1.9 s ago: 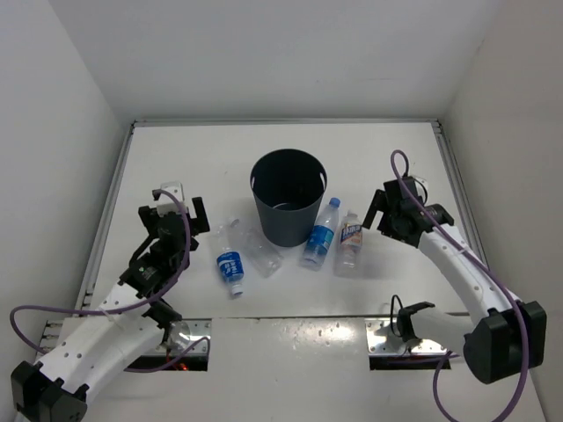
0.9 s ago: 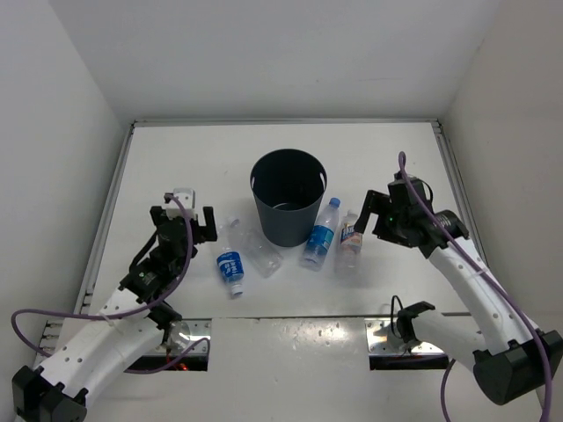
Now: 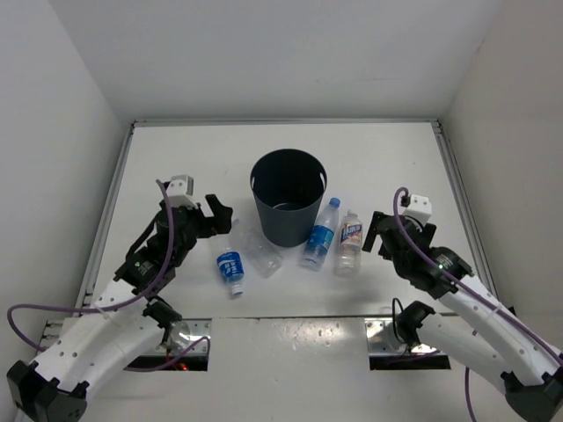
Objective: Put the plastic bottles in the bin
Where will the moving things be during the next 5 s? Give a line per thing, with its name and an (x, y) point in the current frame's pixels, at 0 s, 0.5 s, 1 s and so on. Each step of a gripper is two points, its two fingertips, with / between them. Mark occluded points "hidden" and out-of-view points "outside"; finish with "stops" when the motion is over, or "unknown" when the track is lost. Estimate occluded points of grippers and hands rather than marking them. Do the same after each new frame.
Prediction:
bottle with dark blue label and white cap: (229, 259) (229, 259) (229, 259) (229, 259) (229, 259) (229, 259) (221, 239) (213, 161) (264, 152) (292, 155) (286, 178)
robot's left gripper: (201, 210)/(230, 208) (209, 234)/(236, 226) (202, 249)/(229, 238) (201, 251)/(228, 241) (208, 252)/(234, 245) (209, 255)/(237, 248) (213, 253)/(232, 249) (200, 164)/(221, 156) (258, 113)/(284, 111) (270, 133)/(297, 133) (257, 141)/(295, 138)
robot's right gripper: (370, 236)/(403, 243) (367, 238)/(400, 247) (369, 238)/(402, 248) (367, 241)/(400, 250) (368, 240)/(401, 250) (364, 243)/(397, 251) (363, 244)/(397, 251) (359, 246)/(392, 253) stops

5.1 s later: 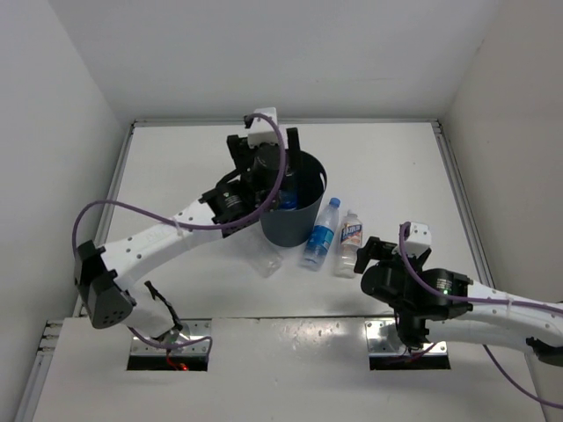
clear unlabelled bottle: (257, 248) (257, 248) (257, 248) (257, 248) (257, 248) (254, 244) (215, 207) (220, 137) (274, 145) (281, 195) (274, 201)
robot's left gripper: (249, 144)/(286, 140) (214, 199)/(242, 183) (224, 220)/(247, 202) (227, 249)/(246, 228) (237, 250)/(254, 228) (250, 246)/(260, 234) (206, 210)/(214, 197) (215, 141)/(231, 131) (263, 144)/(282, 140) (259, 150)/(294, 143) (187, 176)/(224, 167)

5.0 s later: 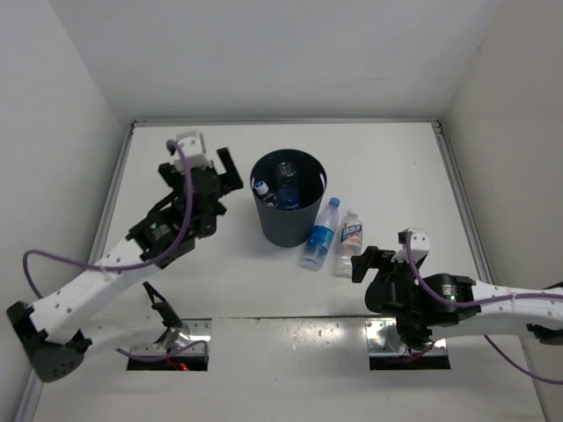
bottle with white and orange label: (349, 244) (349, 244) (349, 244) (349, 244) (351, 243) (362, 243) (364, 243) (365, 241) (368, 221) (342, 151) (293, 159)
robot's left gripper: (192, 171)/(229, 162) (174, 220)/(208, 216) (180, 224)/(214, 223) stops
robot's right gripper: (352, 257)/(384, 259) (357, 251)/(389, 257) (357, 240)/(390, 247) (351, 242)/(381, 247) (343, 253)/(372, 257) (345, 255)/(372, 263) (358, 246)/(374, 253) (354, 252)/(374, 261) (360, 222)/(378, 232) (323, 168)/(343, 172) (285, 174)/(306, 173)

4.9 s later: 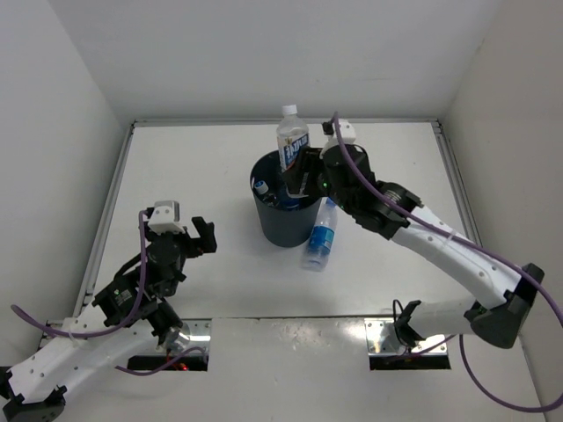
bottle with white and orange label: (295, 154) (289, 174) (290, 206) (290, 207) (292, 210) (293, 211) (293, 211) (293, 211) (293, 211) (293, 211) hidden
bottle with light blue label and blue cap: (322, 235) (322, 235) (324, 236) (322, 235) (322, 235) (329, 236) (346, 226) (361, 162) (314, 152) (294, 152) (293, 166)
robot's right gripper: (286, 174)/(308, 173) (281, 170)/(309, 169) (315, 146)/(349, 150) (350, 205)/(375, 220) (324, 235)/(346, 250) (321, 243)/(338, 256) (342, 239)/(354, 251) (358, 174)/(373, 186) (308, 170)/(327, 173) (288, 173)/(308, 174) (286, 163)/(317, 165)

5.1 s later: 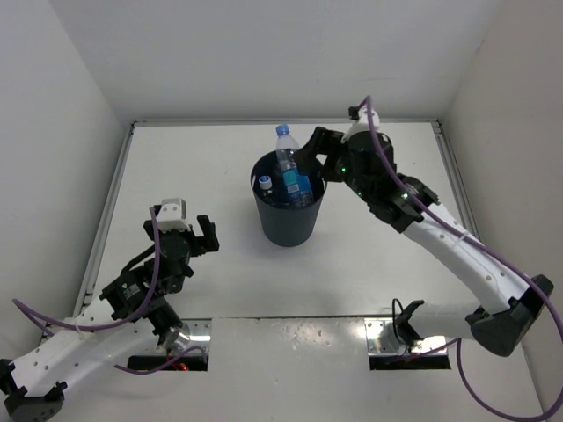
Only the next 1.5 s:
bottle with light blue label and blue cap: (293, 169) (288, 172) (284, 176) (282, 178)
robot's right gripper: (295, 154)/(326, 158) (350, 164)/(383, 175) (361, 215)/(391, 227) (360, 240)/(388, 255)

